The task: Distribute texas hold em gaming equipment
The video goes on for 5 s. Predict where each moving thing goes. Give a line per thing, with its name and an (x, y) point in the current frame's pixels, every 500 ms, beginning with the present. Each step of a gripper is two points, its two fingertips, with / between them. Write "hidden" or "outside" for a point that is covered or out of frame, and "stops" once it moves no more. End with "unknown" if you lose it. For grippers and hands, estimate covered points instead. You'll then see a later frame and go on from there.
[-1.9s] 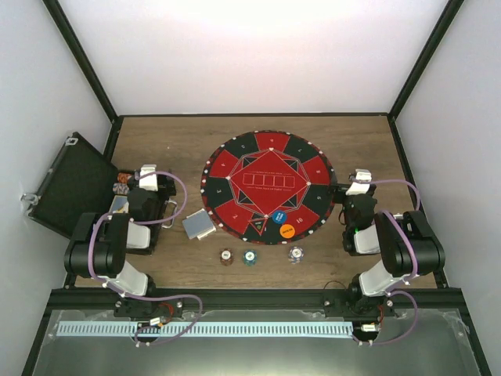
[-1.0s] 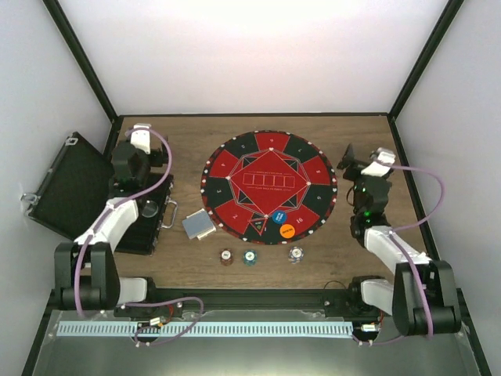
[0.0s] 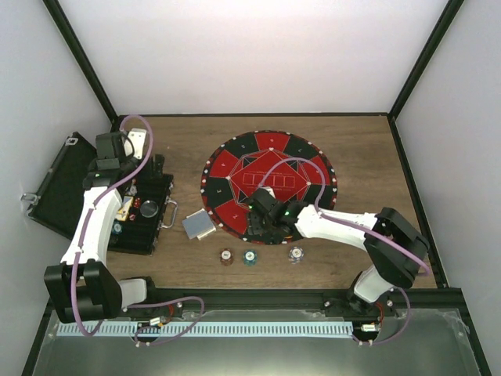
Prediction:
triangular all-in marker: hidden hidden hidden (238, 217) (224, 198) (220, 189) stops
robot's left gripper: (135, 155)/(164, 160) (137, 158)/(166, 163) (138, 156)/(166, 161) (138, 159)/(167, 163) (139, 159)/(167, 164) (141, 159)/(169, 164) (145, 160)/(172, 165) stops
robot's right gripper: (249, 222)/(268, 218) (253, 232)/(268, 230) (254, 231)/(263, 229) (240, 214)/(247, 211) (222, 196)/(230, 192) (243, 209)/(263, 201) (268, 225)/(289, 220) (272, 221)/(288, 218) (274, 217)/(284, 214) (269, 177)/(277, 176) (265, 152)/(274, 151)

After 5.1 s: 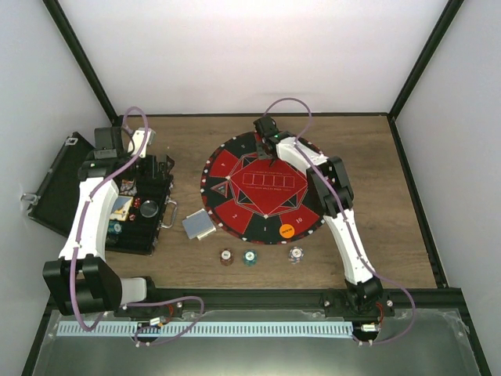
robot's right gripper: (265, 151)/(276, 150) (263, 187)/(280, 183) (276, 229)/(288, 225) (278, 236)/(288, 233) (285, 228)/(292, 226) (298, 220)/(306, 219) (294, 222)/(312, 221) (299, 231)/(314, 231) (298, 228)/(311, 229) (295, 218)/(309, 218) (223, 238)/(246, 228)

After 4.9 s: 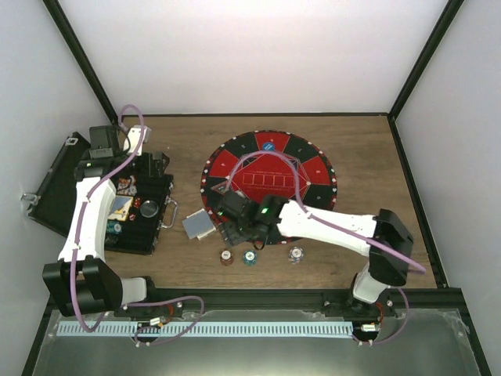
brown poker chip: (226, 255) hidden hidden hidden hidden hidden hidden hidden hidden hidden (231, 193)
robot's right gripper: (226, 235)/(249, 225) (218, 259)/(237, 248) (218, 259)/(232, 250) (220, 259)/(231, 252) (219, 254)/(229, 248) (226, 200)/(237, 196) (233, 193)/(243, 190) (229, 196)/(238, 193) (226, 194)/(236, 191) (222, 194)/(243, 186) (209, 250)/(230, 234)

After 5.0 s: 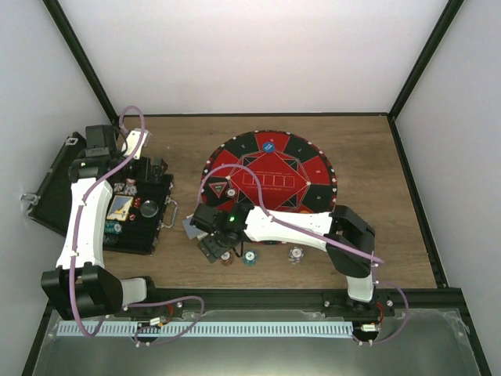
robot's right gripper: (208, 251)/(230, 235) (214, 260)/(234, 245) (217, 263)/(231, 252) (220, 260)/(230, 253) (220, 260)/(230, 253) (220, 261)/(232, 252) (222, 259)/(232, 252) (225, 223)/(235, 217) (264, 154)/(275, 153) (278, 154)/(288, 153) (272, 153)/(291, 153)

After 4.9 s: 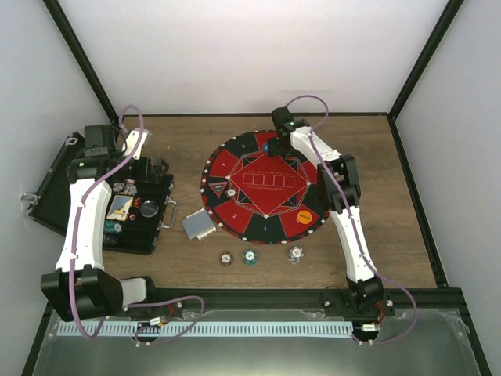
brown poker chip: (226, 258) (226, 258) (226, 258) hidden hidden hidden hidden hidden hidden hidden (288, 221)
robot's right gripper: (273, 153)/(291, 153) (246, 155)/(270, 150) (212, 239)/(235, 223) (213, 262)/(231, 248) (218, 263)/(230, 253) (221, 262)/(230, 254) (218, 258)/(228, 250) (232, 229)/(243, 223) (278, 221)/(289, 218) (283, 220)/(294, 218) (272, 214)/(293, 210)

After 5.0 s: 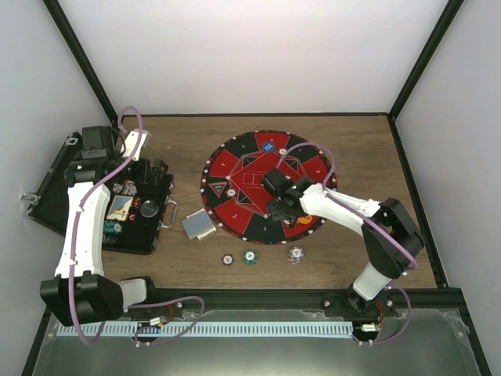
teal poker chip: (250, 256) (250, 256) hidden hidden hidden hidden hidden hidden hidden (230, 207) (230, 207)
robot's right gripper: (273, 214)/(293, 210) (237, 248)/(259, 236) (240, 257)/(256, 248) (245, 259)/(256, 253) (241, 253)/(251, 247) (231, 217)/(242, 213) (228, 212)/(238, 207) (225, 209)/(235, 205) (224, 209)/(241, 202) (236, 248)/(255, 237) (240, 260)/(257, 251)

